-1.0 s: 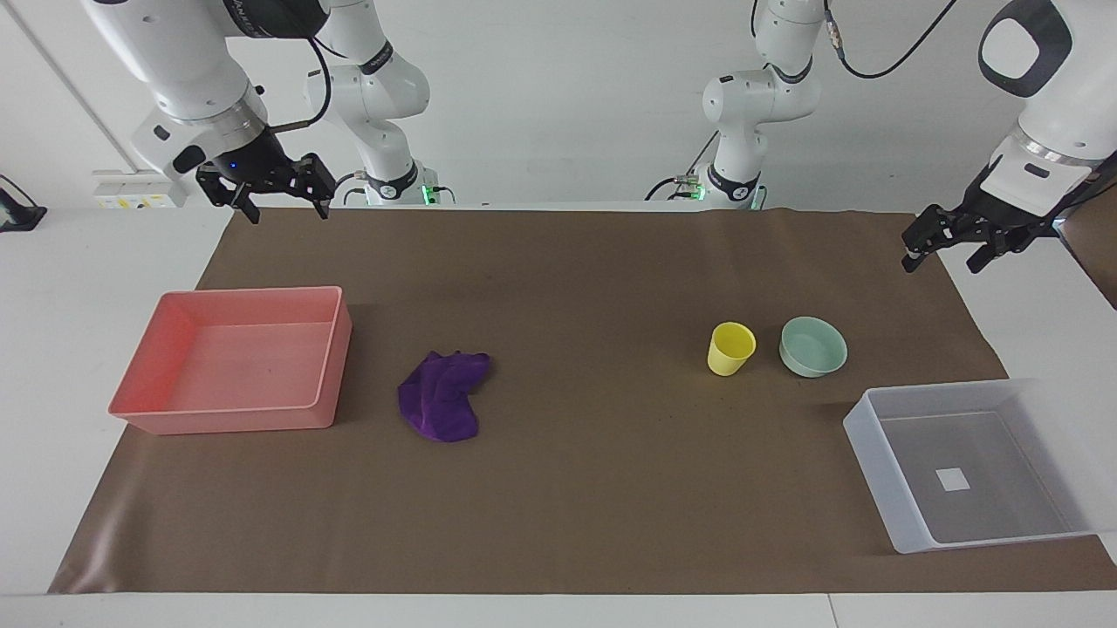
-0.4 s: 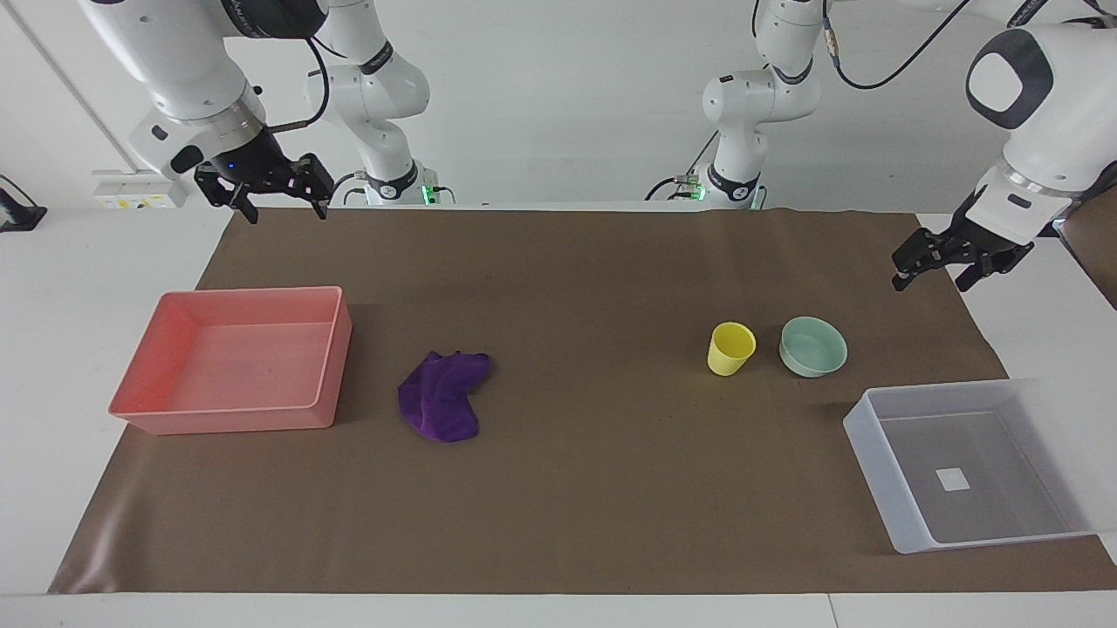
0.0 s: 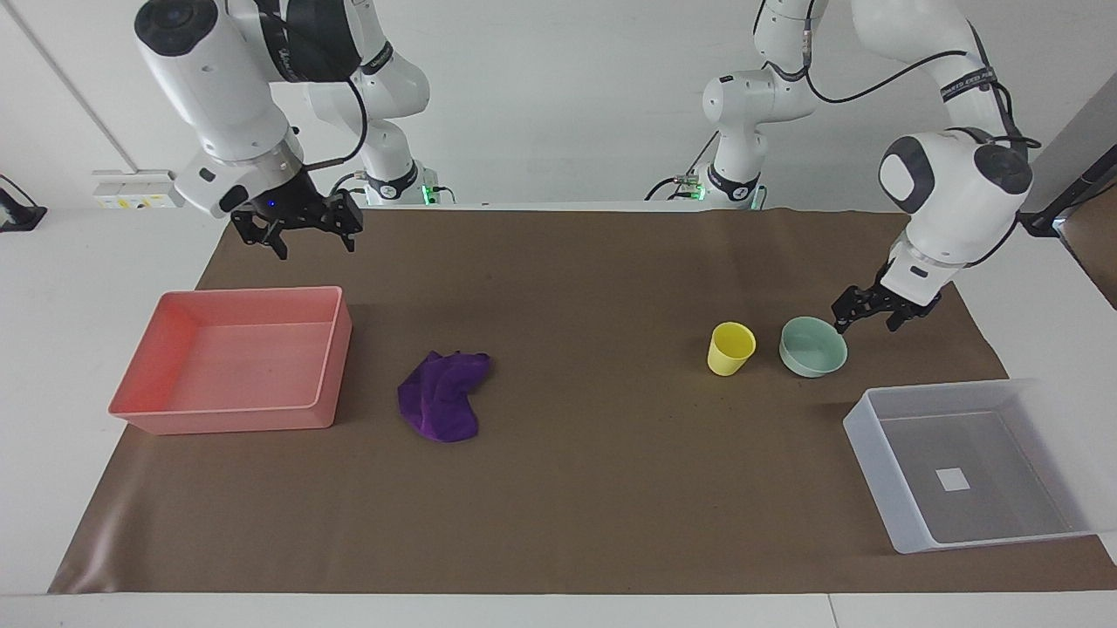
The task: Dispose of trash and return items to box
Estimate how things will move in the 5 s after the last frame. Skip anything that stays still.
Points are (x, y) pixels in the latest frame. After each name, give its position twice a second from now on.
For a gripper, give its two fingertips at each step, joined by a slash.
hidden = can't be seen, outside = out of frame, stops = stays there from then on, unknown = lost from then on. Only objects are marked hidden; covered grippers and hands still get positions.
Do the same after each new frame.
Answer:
purple cloth: (443, 394) (443, 394) (443, 394) (440, 393) (430, 390) (370, 357) (293, 337) (275, 347) (282, 360) stops
pale green bowl: (813, 345) (813, 345) (818, 337) (898, 366) (940, 454) (951, 478) stops
yellow cup: (731, 349) (731, 349) (731, 349) (731, 349) (731, 349) (731, 349) (731, 349) (731, 349) (734, 350) (823, 342) (942, 400)
robot's left gripper: (845, 330)/(894, 328) (813, 352)/(844, 349) (840, 341)/(841, 341) (958, 362)/(960, 362) (977, 467)/(980, 465) (980, 456)/(1011, 444) (824, 346)/(876, 339) (739, 338)/(786, 336) (744, 350)/(762, 349) (833, 330)/(834, 330) (991, 392)/(992, 391)
robot's right gripper: (284, 252)/(346, 246) (354, 331)/(410, 321) (396, 382)/(446, 372) (418, 395)/(442, 390) (423, 388)/(426, 388) (358, 341)/(362, 341) (269, 322)/(273, 322) (256, 335)/(260, 335) (256, 346)/(278, 344) (264, 332)/(320, 322) (284, 274)/(343, 269)

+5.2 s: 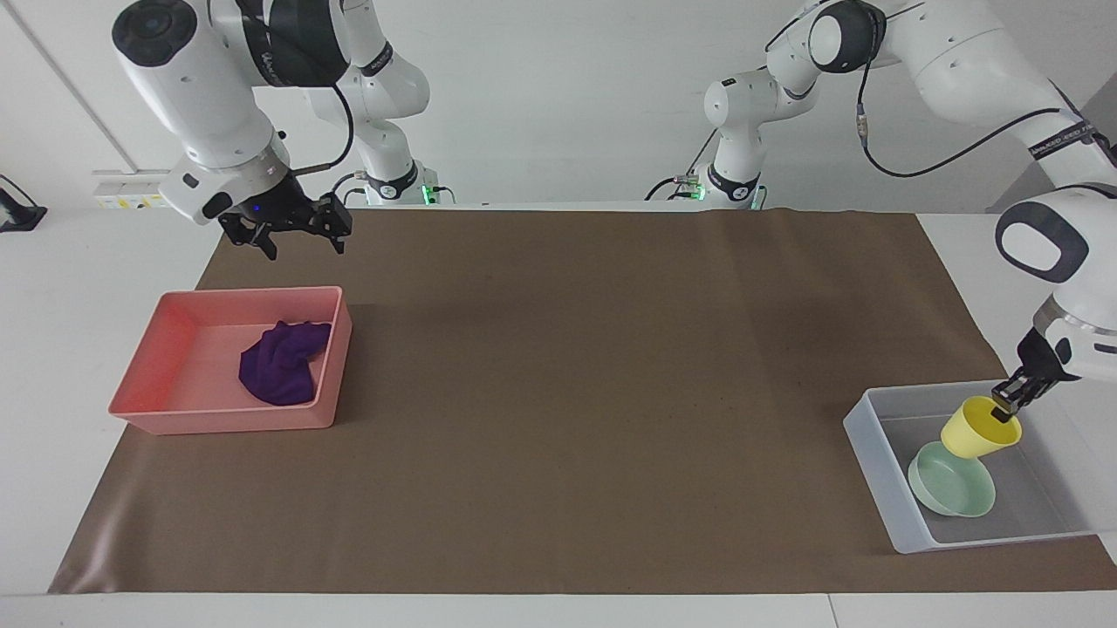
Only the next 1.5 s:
yellow cup: (979, 427) (960, 458) stops
robot's left gripper: (1002, 416)/(1003, 416) (974, 454)/(990, 448) (933, 378)/(981, 365) (897, 247)/(953, 241)
robot's right gripper: (277, 256)/(339, 250) (280, 233)/(343, 225) stops

